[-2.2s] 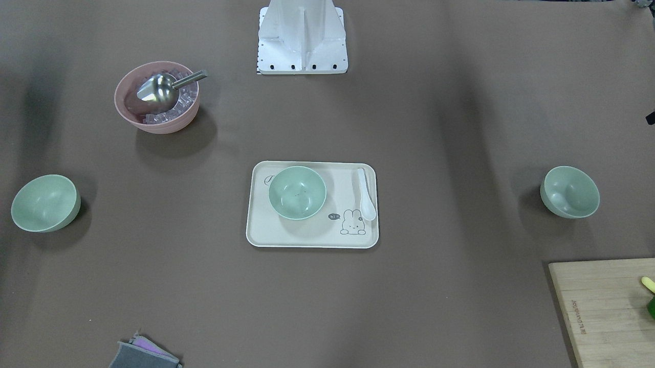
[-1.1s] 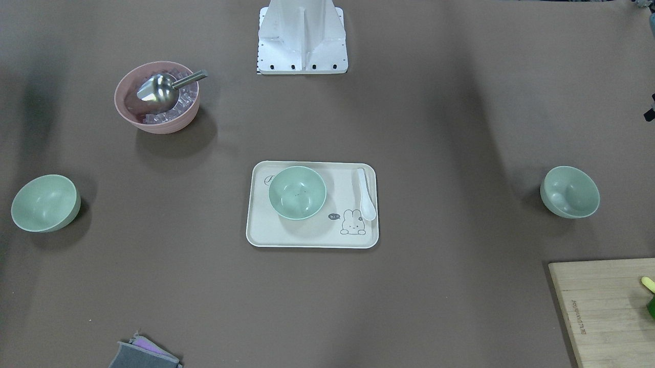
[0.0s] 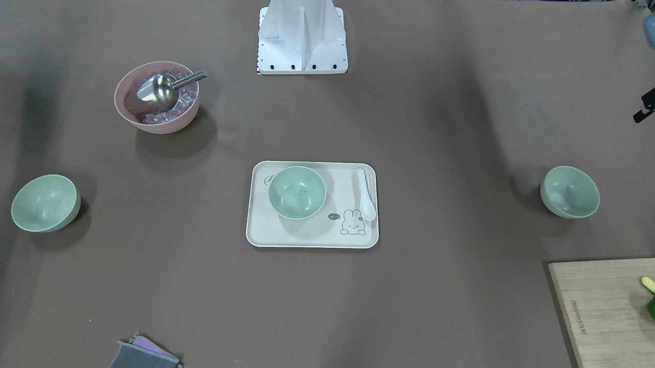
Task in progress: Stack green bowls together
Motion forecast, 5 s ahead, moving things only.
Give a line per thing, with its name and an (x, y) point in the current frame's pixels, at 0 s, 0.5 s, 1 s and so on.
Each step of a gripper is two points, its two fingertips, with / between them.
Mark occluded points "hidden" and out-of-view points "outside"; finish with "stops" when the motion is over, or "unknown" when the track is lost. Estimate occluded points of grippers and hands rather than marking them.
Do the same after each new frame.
green bowl: (46, 203) (46, 203) (46, 203) (47, 204) (59, 206) (139, 196) (220, 186) (301, 176) (301, 180) (301, 184) (296, 188)
robot's left gripper: outside/(637, 121) outside/(636, 124) outside/(632, 127) outside/(632, 131) outside/(625, 134) (646, 146)/(614, 139) (642, 150)/(610, 143) (640, 150)/(608, 143) (640, 150)/(608, 143) (640, 151)/(609, 144) (634, 154)/(603, 148)
robot's right gripper: outside (8, 176)/outside (32, 203)/outside (43, 209)/(11, 213) (38, 211)/(33, 212) (100, 217)/(98, 216) (236, 187)/(234, 187) (282, 174)/(280, 174) (277, 173)/(276, 172) (281, 175)/(275, 173) (243, 177)/(218, 168)

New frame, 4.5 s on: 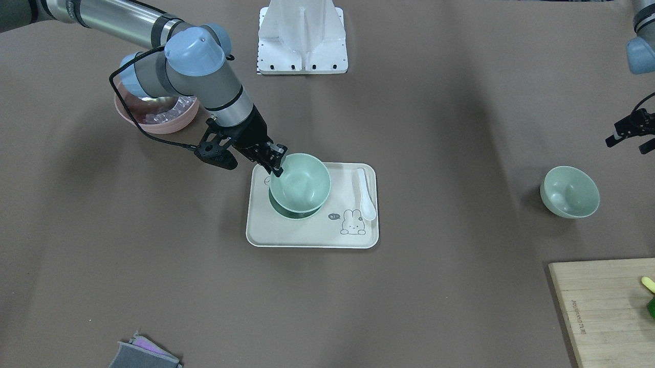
green bowl: (301, 184) (296, 188) (296, 188) (296, 188) (296, 188) (296, 188) (278, 192) (259, 196) (257, 200) (254, 204) (254, 204)
green bowl: (298, 193) (298, 193) (298, 193) (298, 193) (298, 193) (298, 193) (280, 197) (260, 200) (258, 203) stops
green bowl: (570, 192) (570, 192) (570, 192) (565, 192) (555, 192) (544, 192) (431, 182) (312, 171) (295, 172) (279, 173) (270, 182)
robot's left gripper: (640, 151)/(609, 144) (634, 154)/(603, 147) (606, 170)/(575, 169) (599, 179)/(574, 179) (591, 186)/(578, 186) (569, 189)/(568, 189) (432, 175)/(431, 176) (338, 163)/(336, 164) (323, 160)/(321, 160) (314, 163)/(312, 163) (296, 180)/(294, 180)
robot's right gripper: (281, 175)/(275, 173) (244, 177)/(219, 168) (166, 179)/(136, 170) (129, 186)/(97, 179) (91, 188)/(56, 182) (34, 187)/outside outside outside stops

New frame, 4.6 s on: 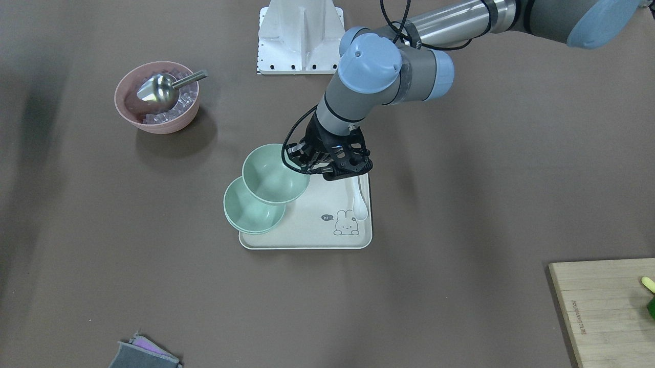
green bowl: (275, 174) (269, 185) (262, 196) (257, 204) stops
robot's left gripper: (308, 167)/(306, 167) (293, 184)/(291, 185) (292, 193)/(279, 194) (333, 187)/(298, 189) (479, 170)/(442, 164) (635, 143)/(595, 130) outside/(644, 118) outside outside outside outside

